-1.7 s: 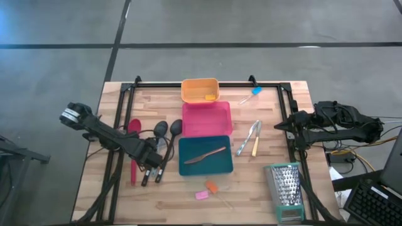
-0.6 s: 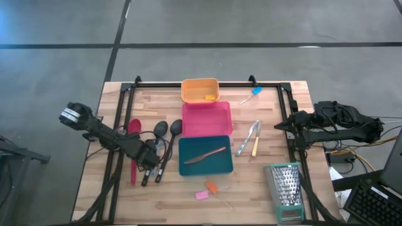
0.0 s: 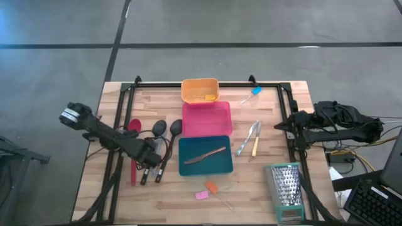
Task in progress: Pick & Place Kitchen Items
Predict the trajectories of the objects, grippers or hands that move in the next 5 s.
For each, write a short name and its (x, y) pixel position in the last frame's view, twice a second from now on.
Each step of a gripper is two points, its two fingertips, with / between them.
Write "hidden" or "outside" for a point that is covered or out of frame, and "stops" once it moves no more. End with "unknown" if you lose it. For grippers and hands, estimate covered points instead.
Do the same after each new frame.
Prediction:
green-handled knife: (151, 149) (171, 144) (194, 149) (204, 153) (204, 151) stops
robot's left gripper: (140, 150)/(140, 152) (171, 144)/(171, 146) (191, 151)/(191, 153) (200, 152)/(201, 154) (199, 152)/(199, 154) (198, 153)/(199, 155) (198, 154)/(198, 155) (199, 151)/(201, 156) (193, 145)/(195, 151) (174, 140)/(177, 145) (162, 138)/(165, 143)

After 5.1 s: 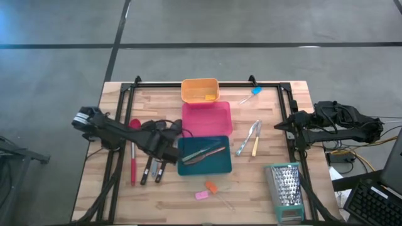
black slotted spoon: (153, 149) (153, 149) (153, 149) (153, 149) (152, 148) (151, 147) (151, 144) (155, 136) (167, 124) (184, 112) (191, 121)
robot's left gripper: (160, 136)/(163, 141) (141, 132)/(145, 135) (146, 133)/(149, 135) (154, 132)/(159, 136) (155, 135)/(160, 139) (155, 139)/(159, 143) (159, 137)/(161, 139) (160, 129)/(162, 130) (170, 118)/(171, 119) (188, 106)/(189, 108) (199, 116)/(200, 117)

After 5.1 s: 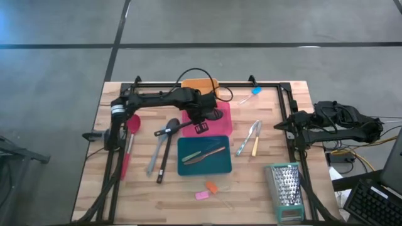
black slotted spoon: (192, 122) (195, 121) (197, 121) (197, 121) (199, 122) (202, 123) stops
robot's left gripper: (199, 116)/(200, 118) (202, 114)/(203, 115) (206, 115)/(207, 117) (203, 116)/(204, 118) (203, 112)/(206, 118) (198, 108)/(202, 114) (203, 118)/(206, 127) (204, 134)/(205, 145) (183, 131)/(186, 141) (170, 139)/(170, 150) (153, 126)/(154, 136)
robot's right gripper: (274, 128)/(274, 128) (274, 128)/(274, 128) (274, 128)/(274, 128) (274, 128)/(274, 128) (274, 128)/(274, 128) (274, 128)/(274, 128) (274, 128)/(274, 128) (274, 128)/(274, 128) (273, 127)/(273, 127) (259, 123)/(259, 123) (235, 128)/(235, 128)

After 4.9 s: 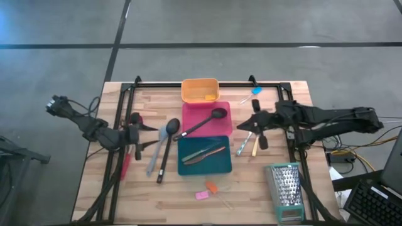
robot's left gripper: (156, 128)/(157, 138) (149, 122)/(151, 131) stops
robot's right gripper: (237, 128)/(237, 127) (228, 135)/(228, 135) (224, 154)/(224, 154) (224, 177)/(224, 177) (217, 191)/(217, 187) (216, 199)/(214, 188) (213, 197)/(213, 183) (214, 198)/(214, 187) (212, 196)/(213, 184) (212, 193)/(213, 187) (212, 191)/(212, 191)

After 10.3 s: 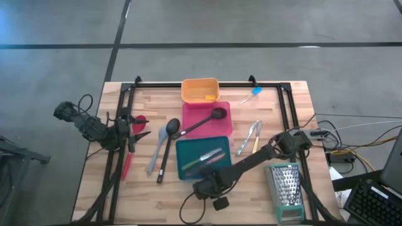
green-handled knife: (202, 159) (202, 163) (203, 166) stops
copper knife: (205, 165) (205, 169) (204, 172) stops
robot's right gripper: (211, 195)/(210, 193) (209, 192)/(209, 192) (213, 189)/(212, 188) (202, 147)/(202, 147) (195, 95)/(195, 95) (192, 85)/(192, 85) (193, 86)/(193, 86) (194, 88)/(194, 88) (194, 91)/(194, 90) (194, 92)/(196, 87) (202, 90)/(203, 86)

